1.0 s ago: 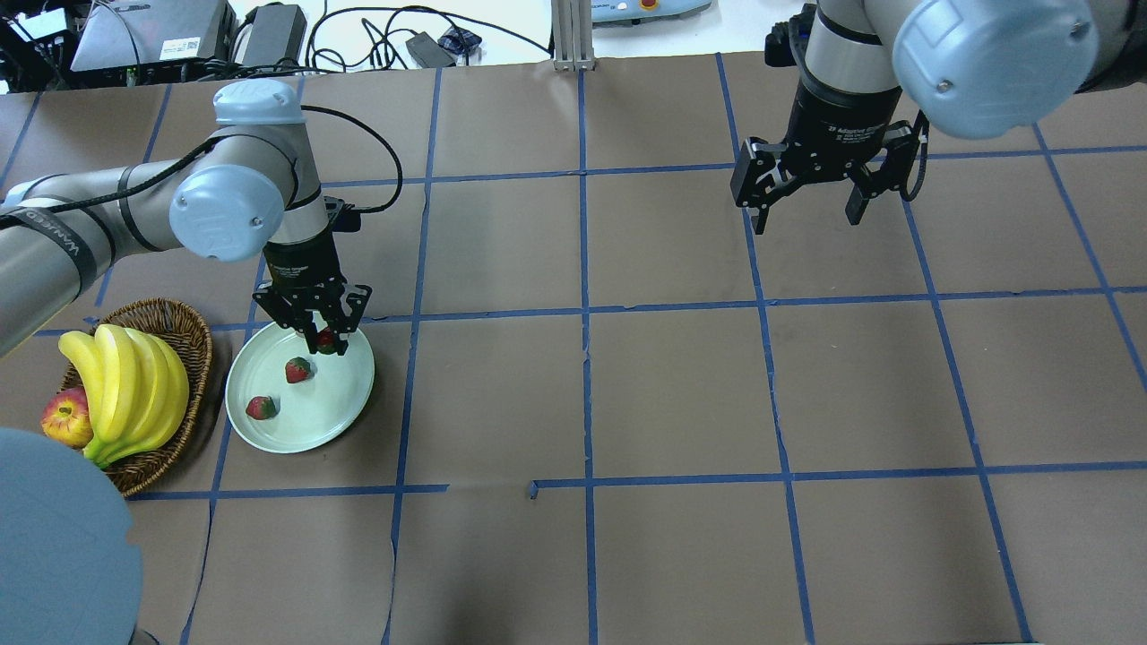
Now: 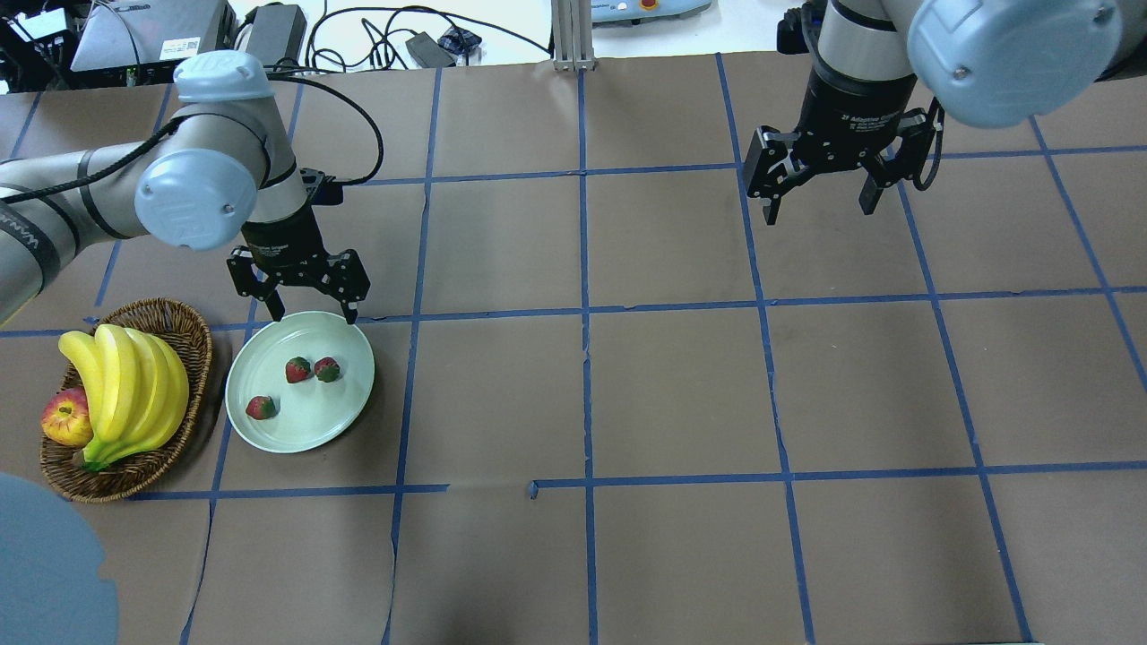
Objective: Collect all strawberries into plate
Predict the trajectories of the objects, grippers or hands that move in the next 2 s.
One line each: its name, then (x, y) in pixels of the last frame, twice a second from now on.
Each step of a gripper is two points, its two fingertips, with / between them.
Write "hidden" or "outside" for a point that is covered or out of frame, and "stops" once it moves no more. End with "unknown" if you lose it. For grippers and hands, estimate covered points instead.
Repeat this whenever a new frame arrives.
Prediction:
robot's left gripper: (284, 318)/(351, 320) (297, 262)/(371, 253) (305, 261)/(391, 255) (283, 281)/(375, 277) (282, 285)/(374, 280)

